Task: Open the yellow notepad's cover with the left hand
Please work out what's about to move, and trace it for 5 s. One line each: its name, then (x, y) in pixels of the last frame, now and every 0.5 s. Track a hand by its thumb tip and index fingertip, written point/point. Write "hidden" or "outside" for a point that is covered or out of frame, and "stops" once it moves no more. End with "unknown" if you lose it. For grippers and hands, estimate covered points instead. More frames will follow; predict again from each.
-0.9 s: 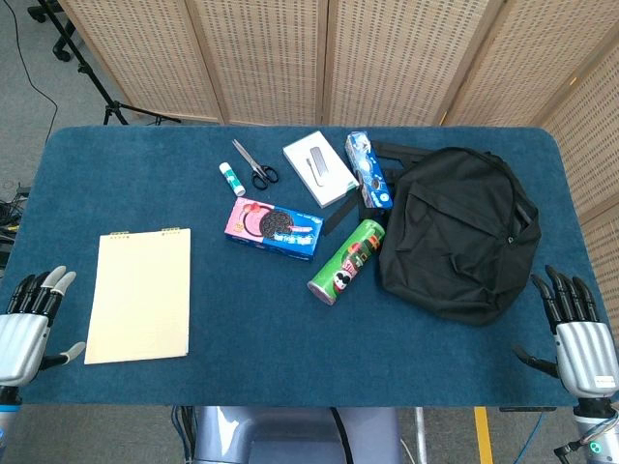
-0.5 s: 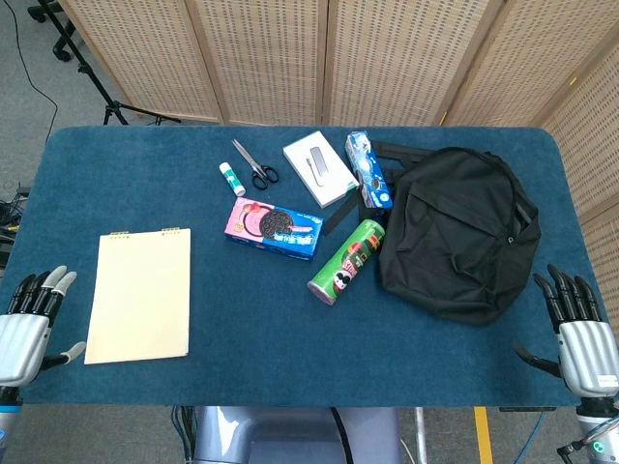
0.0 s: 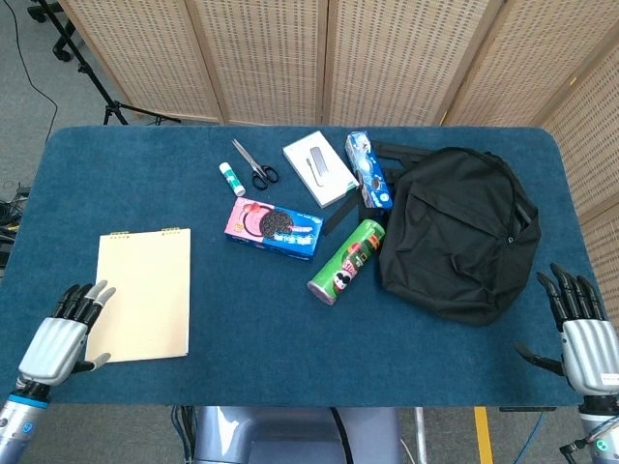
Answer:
yellow notepad: (140, 295) (140, 295) (140, 295) (140, 295) (140, 295) (141, 293) (141, 293) (141, 293) (141, 300) (141, 317) (143, 337)
left robot hand: (109, 355)/(115, 289) (125, 372)/(140, 310) (128, 366)/(143, 312) (126, 362)/(142, 312) (125, 360)/(139, 317) (123, 358)/(131, 339) (123, 357)/(128, 348) (123, 357)/(128, 349) (126, 364)/(129, 358) (130, 385)/(133, 380) (134, 395)/(137, 391)

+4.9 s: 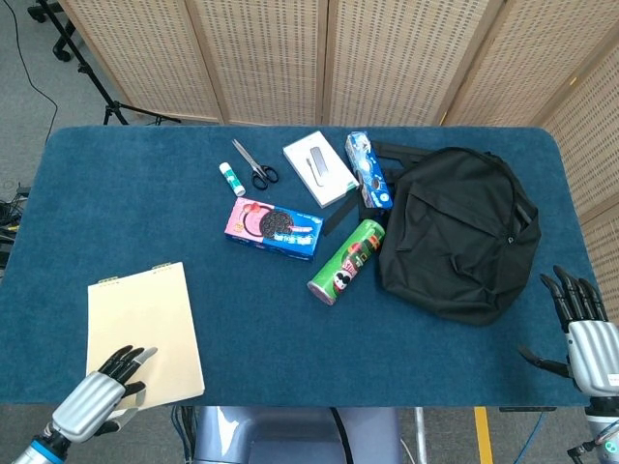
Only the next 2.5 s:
yellow notepad: (143, 337) (143, 335) (137, 313) (131, 285) (135, 284) (135, 284)
left robot hand: (136, 408)/(139, 404) (126, 344)/(128, 339) (110, 224)/(109, 218) (84, 172)/(81, 165) (95, 181)/(64, 110) (92, 218)/(67, 144)

